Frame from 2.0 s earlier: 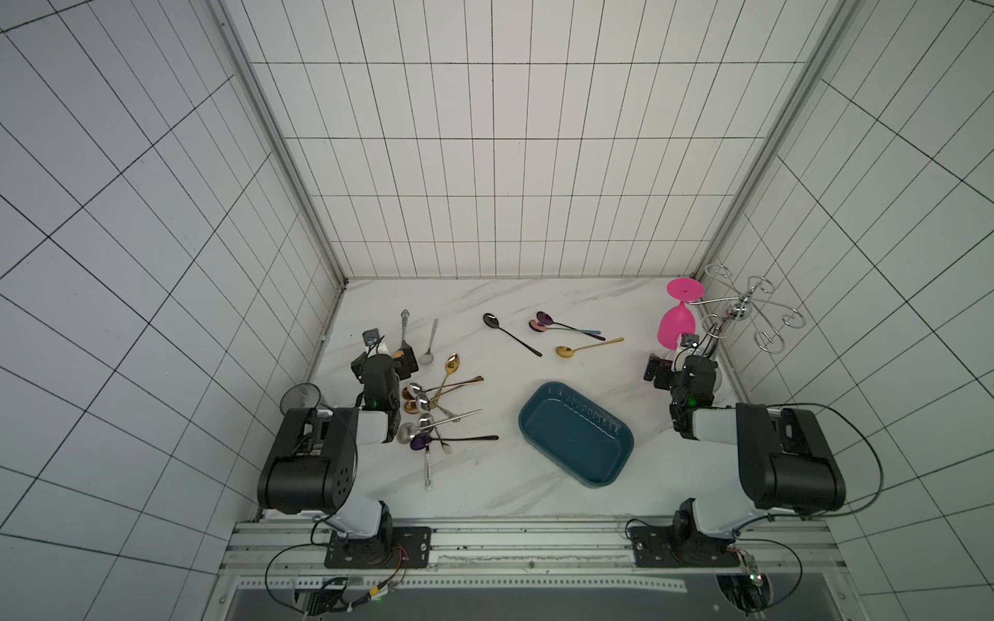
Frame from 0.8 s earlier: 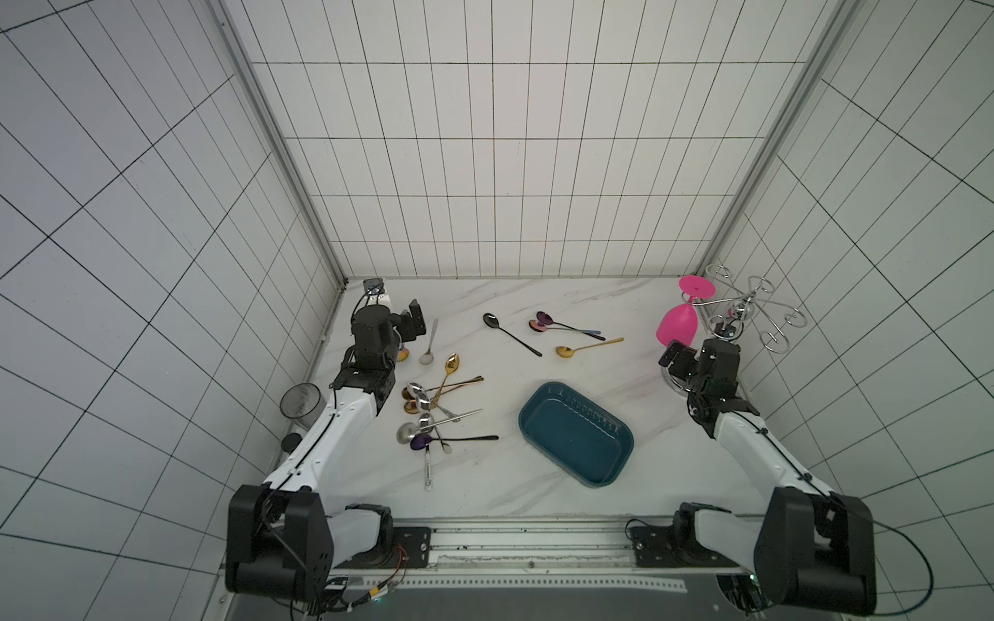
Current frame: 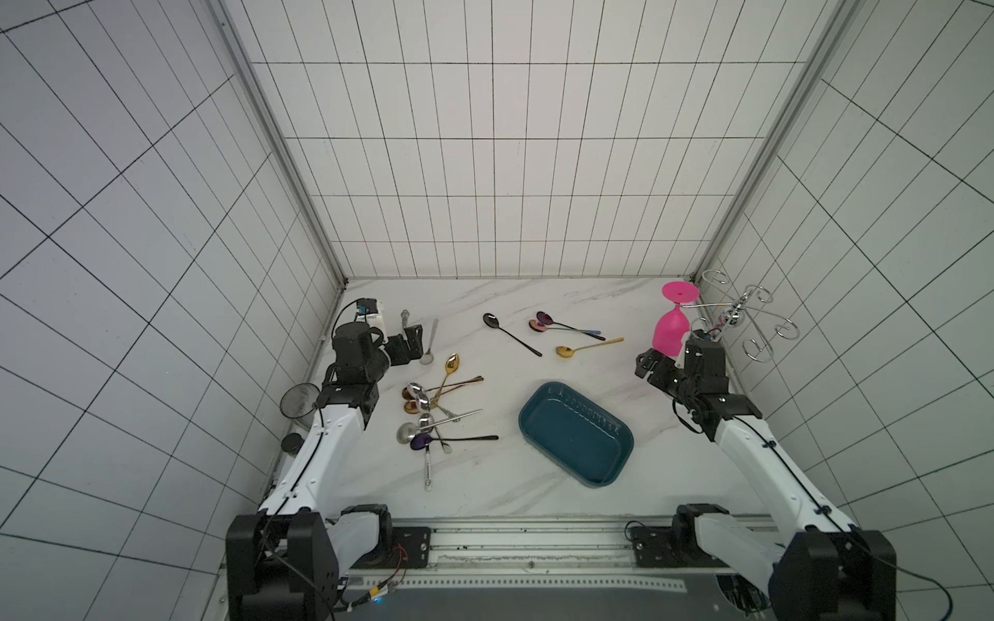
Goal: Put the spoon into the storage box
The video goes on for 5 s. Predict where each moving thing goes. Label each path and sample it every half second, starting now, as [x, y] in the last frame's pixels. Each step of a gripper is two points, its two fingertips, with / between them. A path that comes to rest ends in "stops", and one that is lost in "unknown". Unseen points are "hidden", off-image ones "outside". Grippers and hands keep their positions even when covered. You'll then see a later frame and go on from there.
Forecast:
teal storage box: [576, 433] [576, 433] [576, 433] [576, 433] [575, 435] [566, 432] [534, 396] [497, 354] [459, 311] [450, 317] [488, 317]
black spoon: [509, 334] [509, 334] [509, 334] [509, 334] [509, 334] [509, 334] [509, 334] [509, 334] [509, 334] [509, 334] [531, 342]
robot's left gripper: [383, 334]/[419, 328] [381, 334]/[418, 328] [377, 335]/[413, 327] [372, 335]/[408, 326] [370, 335]/[406, 326] [369, 334]/[405, 325] [367, 333]/[403, 324] stops
robot's right gripper: [638, 358]/[671, 377] [612, 377]/[649, 382] [591, 362]/[625, 359] [577, 409]/[608, 401] [576, 417]/[598, 407] [585, 413]/[587, 412] [577, 386]/[579, 385] [514, 324]/[516, 323] [478, 314]/[480, 315] [473, 326]/[475, 327] [509, 324]/[511, 325]

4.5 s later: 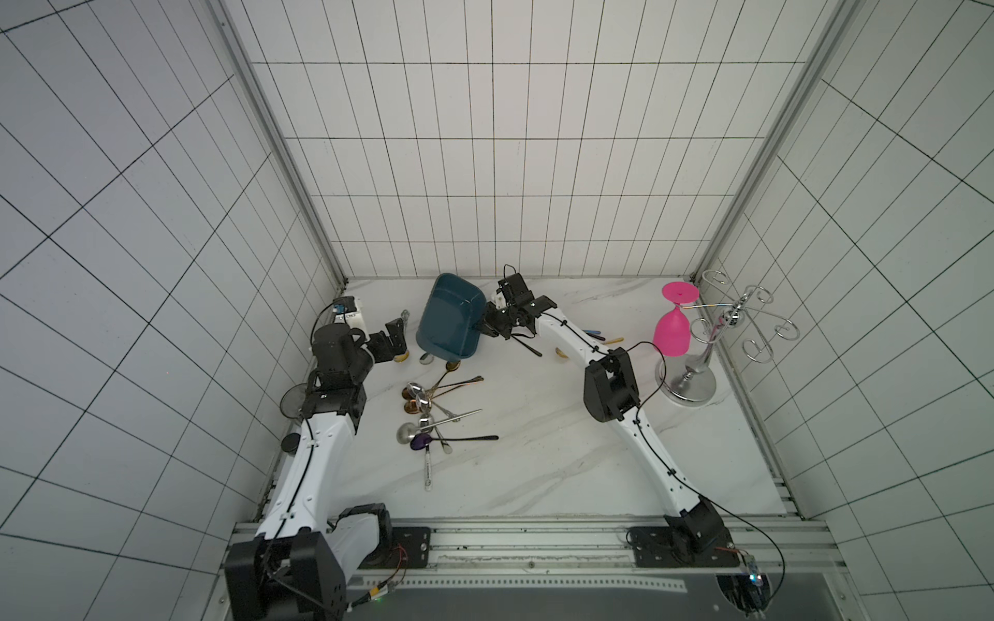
teal storage box: [450, 317] [488, 317] [520, 338] [527, 350] [533, 362] [537, 369] stops
black spoon: [509, 334] [531, 342] [556, 334] [561, 334] [567, 335] stops
dark purple spoon: [567, 324] [554, 324] [582, 328] stops
iridescent spoon with blue handle: [562, 329] [562, 329] [581, 331] hidden hidden hidden hidden [601, 332] stops
plain gold spoon: [587, 348] [587, 348] [587, 348] [594, 348] [601, 348] stops
robot's left gripper: [362, 329]/[400, 321] [361, 329]/[399, 321] [359, 329]/[398, 321] [361, 331]/[399, 323] [381, 340]/[418, 335] [412, 364]/[442, 357] [431, 381]/[454, 373] [442, 392]/[460, 385] [446, 390]/[460, 385] stops
robot's right gripper: [473, 326]/[475, 327] [509, 324]/[511, 325] [544, 341]/[546, 342] [570, 349]/[572, 349] [564, 357]/[567, 357] [562, 369]/[565, 369] [565, 351]/[576, 353] [596, 347]/[617, 348] [617, 346]/[652, 344] [623, 348]/[662, 345] [622, 346]/[665, 343]

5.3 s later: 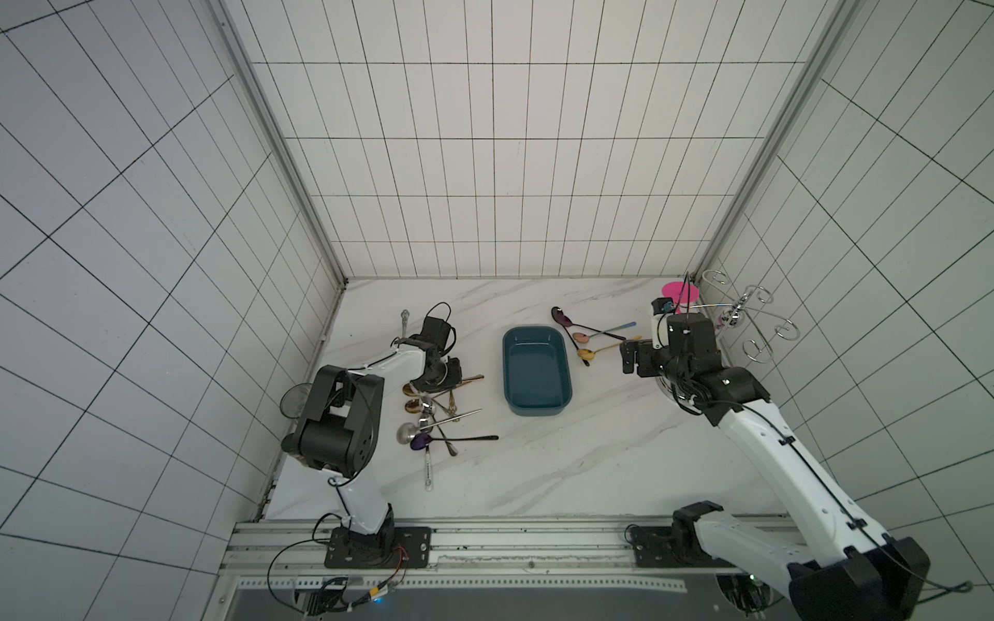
ornate gold spoon: [450, 385] [453, 385] [452, 382] [460, 377] [492, 362] [521, 370] [522, 377] stops
robot's left gripper: [449, 385]/[455, 384] [449, 387]/[454, 386] [452, 383]/[453, 383] [455, 375]/[456, 375] [492, 359]/[493, 359] [526, 366]/[527, 366] [520, 371]/[526, 371] [509, 360]/[525, 359] [488, 352]/[514, 353] [441, 345]/[472, 343] [392, 329]/[423, 323]
robot's right gripper: [622, 347]/[664, 343] [622, 347]/[664, 344] [621, 347]/[664, 344] [620, 348]/[663, 345] [616, 354]/[657, 351] [615, 362]/[656, 360] [611, 360]/[651, 359] stops

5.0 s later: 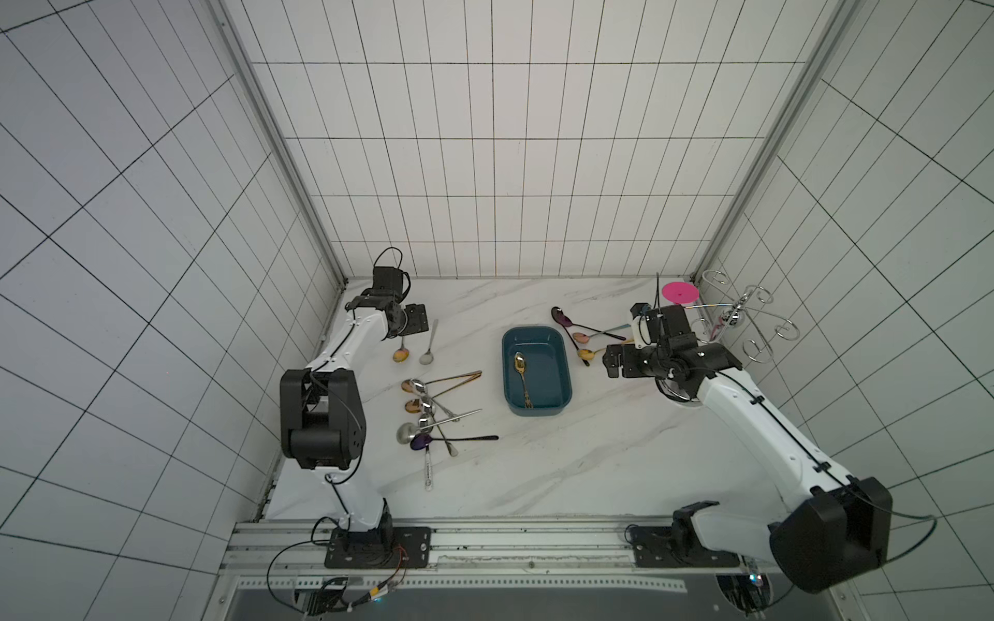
silver-handled spoon with gold bowl: [402, 337] [402, 337] [402, 337] [402, 337] [402, 337] [411, 336] [422, 338] stops
robot's left gripper: [392, 329]/[423, 323] [388, 334]/[414, 331] [392, 341]/[409, 339] [397, 344]/[405, 343] [401, 343]/[402, 343] [412, 337]/[412, 338] [434, 311]/[435, 312] [409, 315]/[424, 322] [413, 333]/[428, 340] [421, 337]/[422, 338] [425, 334]/[426, 334]

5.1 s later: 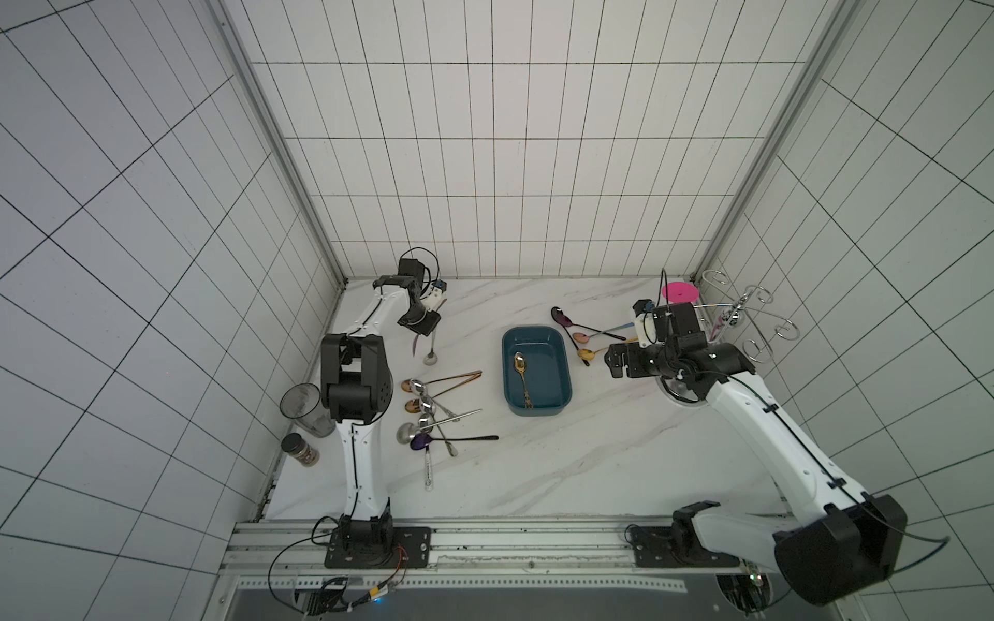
silver-handled spoon with gold bowl: [421, 331] [479, 334] [521, 369] [527, 373] [522, 370] [527, 365] [545, 359] [560, 352] [547, 364] [537, 375] [537, 372]
robot's left gripper: [428, 329]/[428, 330] [472, 335]/[472, 336] [490, 369]/[489, 369] [497, 373]/[497, 373] [503, 354]/[497, 379] [469, 298]/[489, 334] [397, 309]/[431, 312] [382, 305]/[419, 302] [380, 309]/[416, 302] [378, 312]/[414, 304] [382, 318]/[416, 309]
robot's right gripper: [605, 359]/[644, 355] [579, 365]/[607, 341] [550, 382]/[566, 352] [532, 387]/[540, 368] [533, 377]/[534, 376] [548, 389]/[549, 389] [560, 385]/[561, 385] [565, 377]/[565, 378] [541, 383]/[542, 384] [529, 381]/[533, 393] [538, 366]/[544, 385]

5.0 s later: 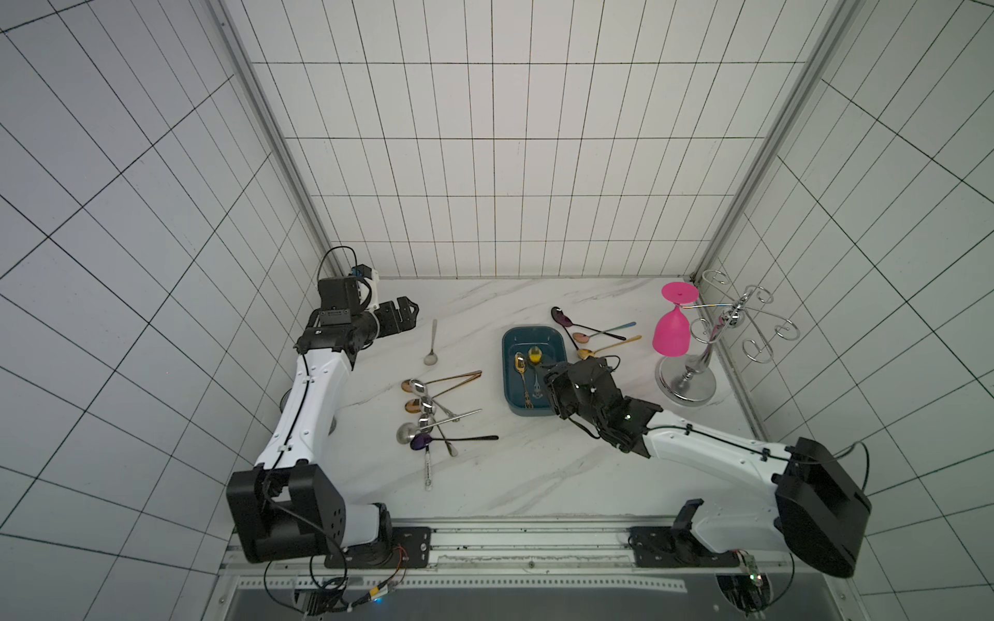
small silver spoon: [432, 343] [432, 343] [432, 343] [432, 343] [432, 343] [432, 342] [435, 340] [436, 339] [441, 333] [468, 310] [499, 312]
robot's left gripper: [382, 317]/[416, 308] [387, 326]/[420, 316] [409, 338]/[436, 332] [420, 352]/[441, 347] [426, 363]/[440, 350] [429, 364]/[437, 351] [433, 361]/[437, 354] [436, 358]/[436, 358] [434, 356]/[434, 355] [454, 327]/[454, 327] [474, 327]/[474, 327]
robot's right gripper: [537, 367]/[542, 385] [558, 362]/[568, 384] [588, 345]/[614, 365] [593, 354]/[628, 363] [599, 354]/[634, 362] [601, 353]/[636, 362] [601, 353]/[636, 363] [602, 353]/[637, 362] [599, 354]/[634, 362] [595, 342]/[628, 331] [589, 366]/[615, 342]

